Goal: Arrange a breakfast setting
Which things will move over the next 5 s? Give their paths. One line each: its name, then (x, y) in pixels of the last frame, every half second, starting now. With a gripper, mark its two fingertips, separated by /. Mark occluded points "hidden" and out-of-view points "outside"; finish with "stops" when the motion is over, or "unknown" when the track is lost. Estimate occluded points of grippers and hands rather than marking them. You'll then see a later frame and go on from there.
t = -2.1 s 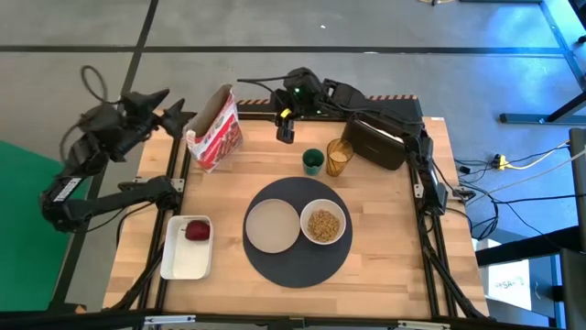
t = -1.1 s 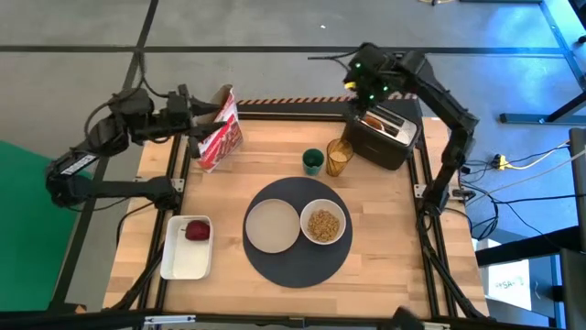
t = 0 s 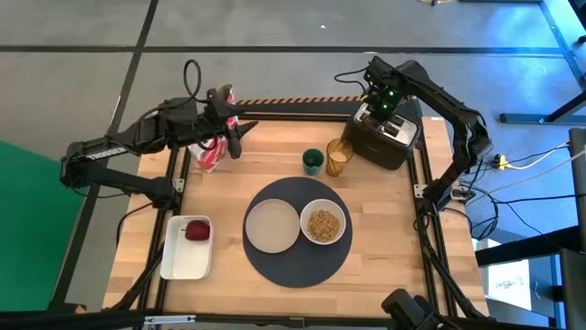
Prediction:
bagel half: hidden (360, 113) (307, 149) (296, 164) (285, 179) hidden (271, 215) stops
robot's left gripper: (252, 109)/(258, 122) (270, 118)/(274, 132) (286, 138)/(285, 153) (286, 158)/(285, 167) (280, 181)/(280, 182) (273, 216)/(273, 217) (274, 215)/(274, 218) (251, 214)/(252, 228) (198, 226)/(198, 246) (193, 218)/(193, 241) (197, 228)/(196, 249)
robot's right gripper: (376, 126)/(376, 125) (369, 115)/(369, 115) (320, 149)/(320, 148) (303, 160)/(303, 160) (314, 143)/(317, 134) (314, 165)/(318, 158) (314, 192)/(318, 185) (316, 191)/(320, 184) (316, 189)/(321, 182) (318, 195)/(322, 189) (317, 196)/(322, 190)

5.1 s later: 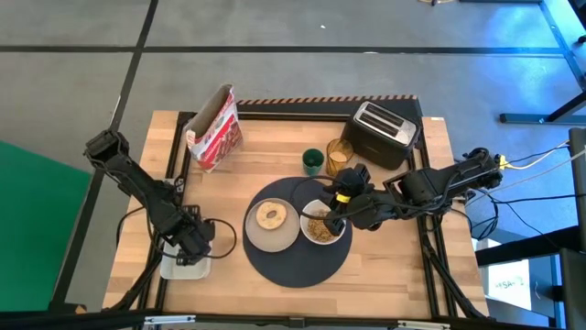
red apple: hidden (206, 239) (227, 246) (243, 232) (243, 233) (242, 216) (244, 216) (247, 216) (250, 217) (252, 219) (260, 229)
robot's left gripper: (196, 229)/(195, 249) (202, 230)/(200, 248) (233, 235)/(223, 250) (246, 226)/(241, 232) (247, 226)/(242, 233) (237, 208)/(240, 240) (228, 198)/(235, 226) (240, 203)/(242, 215) (245, 212)/(245, 212) (246, 210)/(247, 211) (263, 228)/(263, 228)
robot's right gripper: (317, 196)/(322, 190) (299, 200)/(304, 193) (259, 236)/(267, 225) (240, 239)/(250, 229) (239, 240)/(246, 231) (239, 230)/(246, 215) (247, 227)/(253, 206) (246, 225)/(252, 204) (246, 224)/(252, 203) (264, 228)/(277, 201) (291, 220)/(304, 201)

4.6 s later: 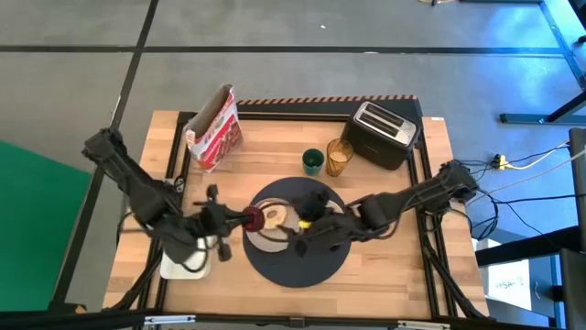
red apple: (253, 219) (262, 232) (263, 237) stops
amber drinking glass: (339, 157) (339, 157) (339, 157) hidden hidden (339, 157) (339, 157) (343, 155) (346, 160) (330, 192) (311, 190)
white bowl of cereal: (323, 222) (323, 222) (323, 222) (323, 222) (323, 222) (323, 222) (323, 222) (323, 222) (322, 224) (318, 232) (318, 234)
robot's left gripper: (251, 215)/(251, 215) (263, 228)/(263, 229) (266, 234)/(266, 235) (264, 229)/(266, 240) (255, 190)/(257, 205) (253, 164)/(259, 177) (257, 153)/(263, 164) (257, 151)/(263, 163) (260, 158)/(265, 172) stops
robot's right gripper: (276, 226)/(289, 202) (292, 222)/(304, 204) (303, 222)/(316, 208) (332, 204)/(347, 190) (333, 165)/(344, 150) (336, 148)/(344, 133) (339, 144)/(342, 131) (340, 141)/(340, 140) (354, 148)/(354, 148) (338, 181)/(338, 181) (320, 176)/(320, 176)

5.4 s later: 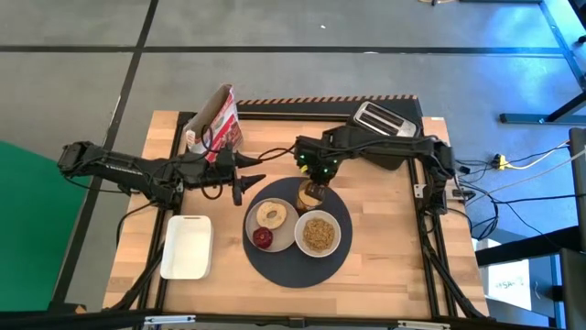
amber drinking glass: (309, 195) (309, 189) (312, 188) (318, 190) stops
robot's left gripper: (263, 162)/(266, 175) (262, 157)/(266, 170) (262, 156)/(266, 169) (262, 156)/(266, 169) (262, 156)/(266, 169) (262, 156)/(266, 169) (261, 155)/(266, 167) (260, 153)/(265, 165) (259, 154)/(264, 166) (260, 158)/(266, 170) (292, 160)/(295, 173)
robot's right gripper: (317, 182)/(317, 182) (313, 179)/(315, 175) (321, 178)/(321, 177) (330, 179)/(330, 179) (326, 177)/(326, 177) (317, 174)/(318, 170) (314, 157)/(319, 152) (314, 169)/(323, 162) (309, 160)/(316, 152) (314, 160)/(314, 149) (318, 150)/(318, 140)

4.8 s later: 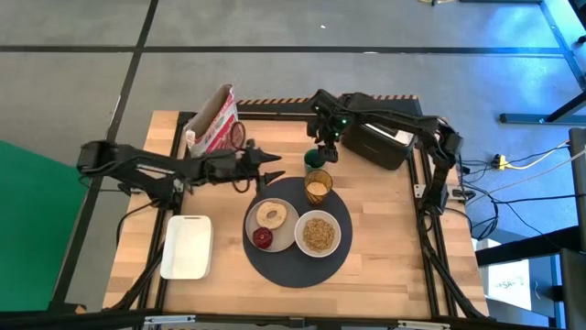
iridescent metal spoon: (311, 164) (311, 164) (311, 164) (310, 161) (309, 159) (299, 146) (289, 133) (280, 123) (283, 124) (292, 135) (279, 177)
robot's left gripper: (281, 159)/(285, 172) (308, 158)/(310, 168) (309, 161)/(309, 168) (309, 165)/(309, 165) (310, 158)/(310, 158) (292, 140)/(292, 140) (276, 141)/(276, 141) (278, 147)/(278, 147) (280, 146)/(280, 147) (269, 142)/(273, 151) (268, 142)/(273, 152)
robot's right gripper: (316, 156)/(316, 145) (327, 147)/(327, 139) (334, 151)/(333, 144) (333, 150)/(333, 143) (332, 149)/(332, 142) (320, 129)/(324, 127) (286, 119)/(289, 121) (279, 123)/(282, 125) (279, 124)/(279, 124) (299, 124)/(299, 124) (302, 123)/(302, 123)

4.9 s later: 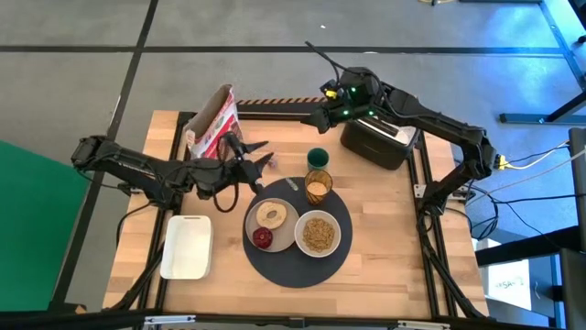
iridescent metal spoon: (282, 173) (273, 184) (273, 184) (273, 184) (273, 184) (273, 184) (273, 182) (272, 178) (271, 176) (273, 179) (280, 178)
robot's left gripper: (269, 143)/(273, 153) (273, 167)/(275, 176) (267, 179)/(267, 187) (268, 178)/(267, 184) (269, 179)/(268, 183) (266, 178)/(265, 182) (263, 183)/(262, 185) (264, 180)/(264, 181) (264, 173)/(264, 174) (264, 177)/(264, 177) (275, 171)/(275, 171)
robot's right gripper: (301, 121)/(301, 121) (307, 132)/(307, 132) (307, 141)/(307, 141) (307, 141)/(307, 141) (308, 141)/(308, 141) (308, 141)/(309, 141) (308, 142)/(308, 142) (308, 143)/(308, 143) (308, 143)/(308, 142) (291, 154)/(294, 150) (286, 171)/(289, 167)

